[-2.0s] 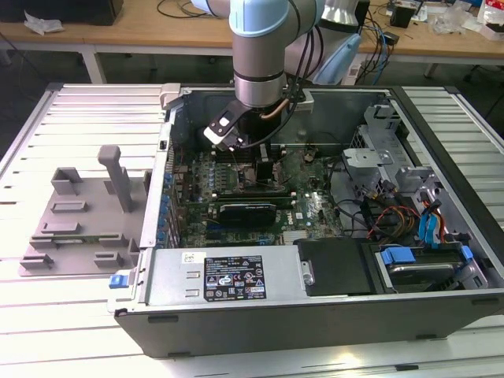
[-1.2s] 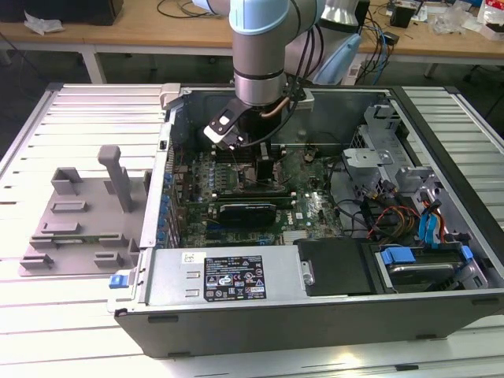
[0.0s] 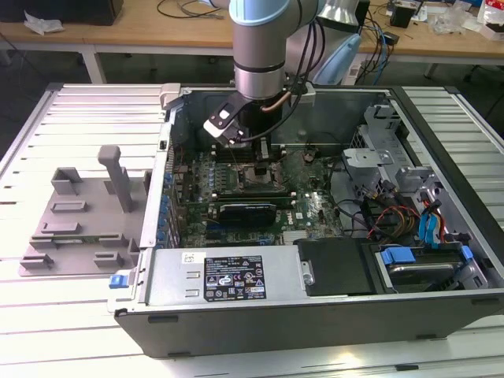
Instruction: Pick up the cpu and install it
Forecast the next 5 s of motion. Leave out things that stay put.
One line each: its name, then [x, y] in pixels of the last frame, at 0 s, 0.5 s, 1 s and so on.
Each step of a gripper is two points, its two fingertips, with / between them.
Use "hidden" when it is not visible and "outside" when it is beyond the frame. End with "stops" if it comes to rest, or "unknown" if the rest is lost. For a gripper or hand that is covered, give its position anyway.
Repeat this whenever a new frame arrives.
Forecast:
gripper: [261, 175]/[260, 173] [260, 174]/[260, 174] [260, 174]/[260, 174] [259, 173]/[259, 173] [259, 175]/[259, 175] [258, 177]/[258, 176] [258, 177]/[258, 177] [258, 177]/[258, 177] [259, 173]/[259, 173] [260, 165]/[259, 165] [260, 161]/[260, 161]

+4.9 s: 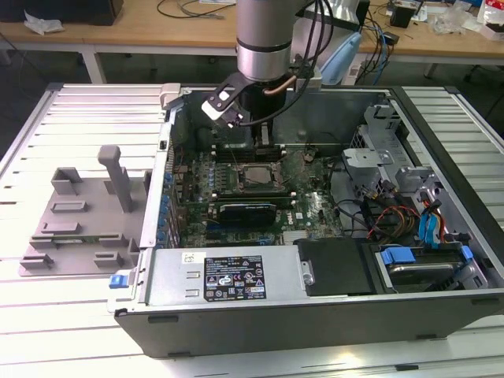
gripper: [260, 161]/[260, 161] [260, 161]/[260, 161] [260, 161]/[260, 160] [260, 160]/[260, 160] [260, 157]/[260, 157] [261, 155]/[261, 155] [262, 155]/[262, 155] [262, 153]/[262, 152] [262, 150]/[262, 150] [266, 150]/[266, 150] [273, 150]/[273, 150]

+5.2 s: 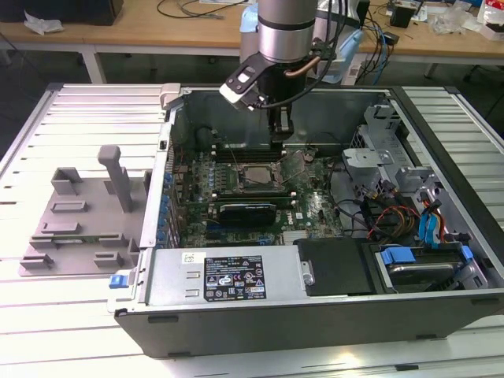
gripper: [275, 150]/[275, 150] [284, 150]/[284, 150] [291, 150]/[291, 149] [296, 150]/[296, 149] [304, 150]/[304, 150] [310, 150]/[310, 149] [313, 150]/[313, 150] [314, 154]/[314, 154] [313, 158]/[313, 158] [312, 162]/[312, 161] [310, 162]/[310, 162]

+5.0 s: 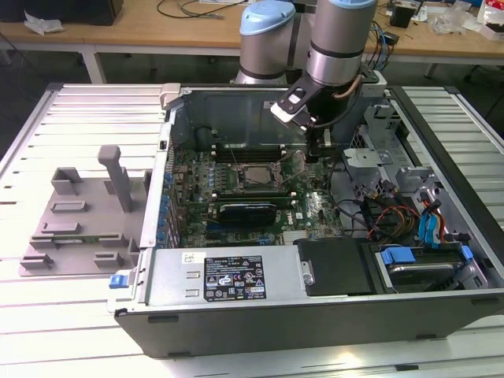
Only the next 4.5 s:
metal CPU socket retention frame: [291, 167] [288, 165] [283, 163] [276, 162] [268, 169] [259, 175] stops
gripper: [310, 162]/[310, 162] [305, 162]/[305, 162] [297, 162]/[297, 162] [286, 162]/[286, 161] [277, 162]/[277, 162] [275, 162]/[274, 162] [270, 162]/[270, 162] stops

